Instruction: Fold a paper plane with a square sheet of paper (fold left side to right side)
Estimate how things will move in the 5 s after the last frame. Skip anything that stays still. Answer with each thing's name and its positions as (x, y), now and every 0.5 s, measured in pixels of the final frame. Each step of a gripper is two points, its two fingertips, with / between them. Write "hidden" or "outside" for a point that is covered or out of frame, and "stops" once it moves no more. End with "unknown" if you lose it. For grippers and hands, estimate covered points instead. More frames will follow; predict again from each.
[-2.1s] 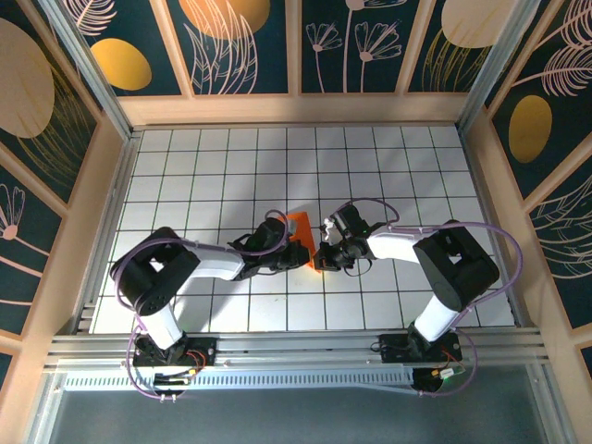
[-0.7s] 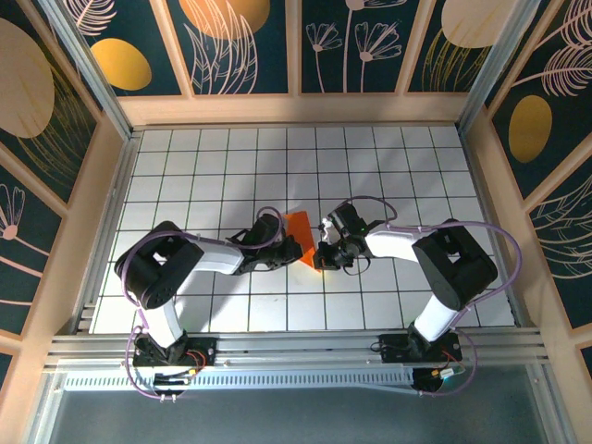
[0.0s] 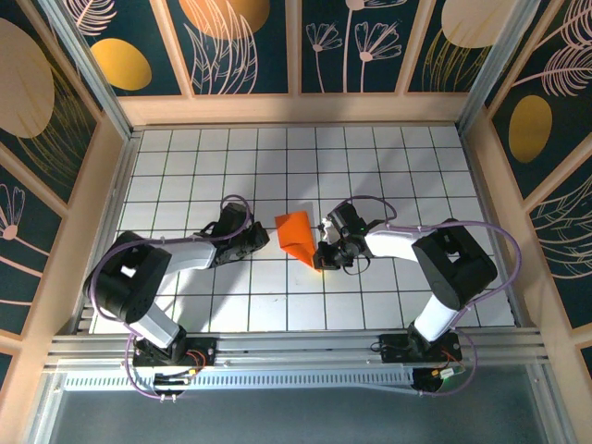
robot's left gripper: (265, 238)/(265, 238) (300, 249)/(300, 249) (300, 252)/(300, 252) (300, 252)/(300, 252) (300, 252)/(300, 252) (299, 251)/(299, 251) (299, 251)/(299, 251) (299, 250)/(299, 250) (303, 243)/(303, 243) (297, 225)/(305, 223) (266, 226)/(279, 219)
robot's right gripper: (316, 267)/(316, 267) (316, 267)/(316, 267) (316, 267)/(316, 267) (311, 261)/(311, 261) (304, 262)/(304, 262) (303, 262)/(303, 262) (304, 264)/(304, 264) (316, 267)/(316, 267) (334, 257)/(338, 259) (325, 238)/(338, 237) (306, 232)/(317, 228)

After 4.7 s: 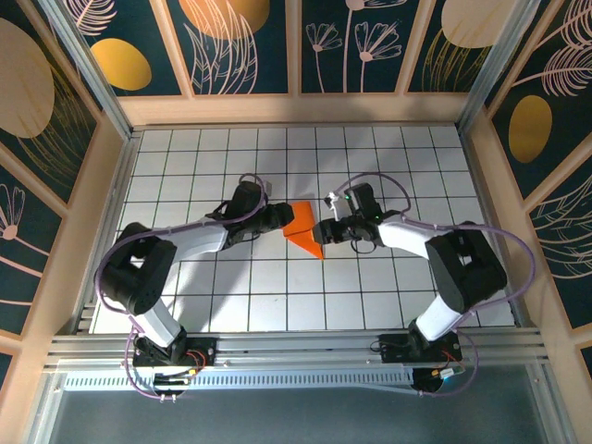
robot's left gripper: (280, 219)/(292, 214) (264, 229)/(276, 222) (265, 227)/(278, 219) (273, 227)/(284, 218) (285, 221)/(291, 216) (289, 219)/(289, 219) (289, 215)/(289, 215) stops
robot's right gripper: (314, 235)/(325, 232) (306, 233)/(315, 230) (310, 231)/(310, 231) (314, 224)/(314, 224) (315, 223)/(315, 223) (318, 225)/(323, 223) (313, 229)/(327, 222) (306, 251)/(323, 240) (307, 249)/(321, 240) (311, 247)/(321, 241) (312, 246)/(318, 243)

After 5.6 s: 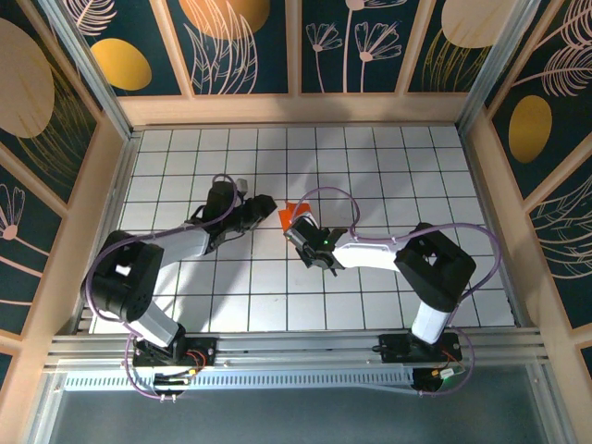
robot's left gripper: (268, 213)/(276, 205) (250, 217)/(260, 209) (256, 223)/(265, 216) (272, 234)/(282, 228) (283, 232)/(293, 226) (290, 232)/(299, 226) stops

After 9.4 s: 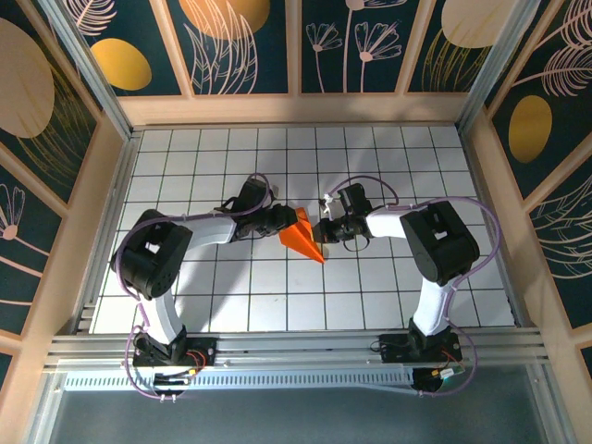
robot's right gripper: (312, 238)/(313, 238) (311, 238)/(313, 238) (311, 238)/(313, 238) (311, 238)/(313, 238) (309, 238)/(313, 237) (315, 232)/(318, 232) (312, 251)/(312, 251) (312, 253)/(312, 253) (312, 256)/(313, 256) stops

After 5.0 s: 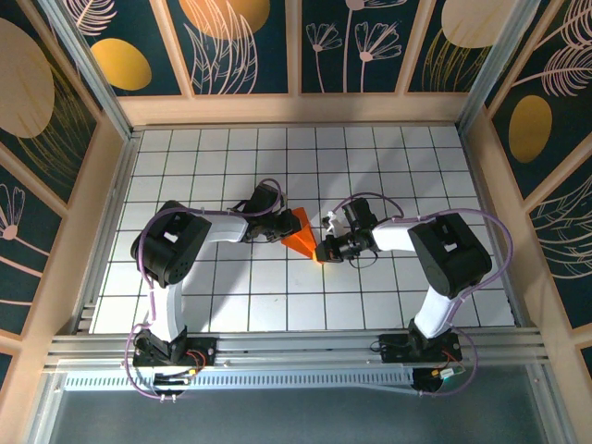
robot's left gripper: (297, 229)/(299, 229) (297, 229)/(299, 229) (298, 229)/(300, 228) (298, 229)/(300, 228) (298, 229)/(300, 228) (298, 229)/(301, 228) (298, 228)/(303, 226) (292, 213)/(298, 210) (293, 220)/(297, 218) (304, 230)/(308, 228) (305, 231)/(308, 229)
robot's right gripper: (314, 259)/(314, 259) (315, 260)/(315, 260) (316, 261)/(316, 261) (325, 263)/(325, 263) (311, 247)/(311, 247) stops

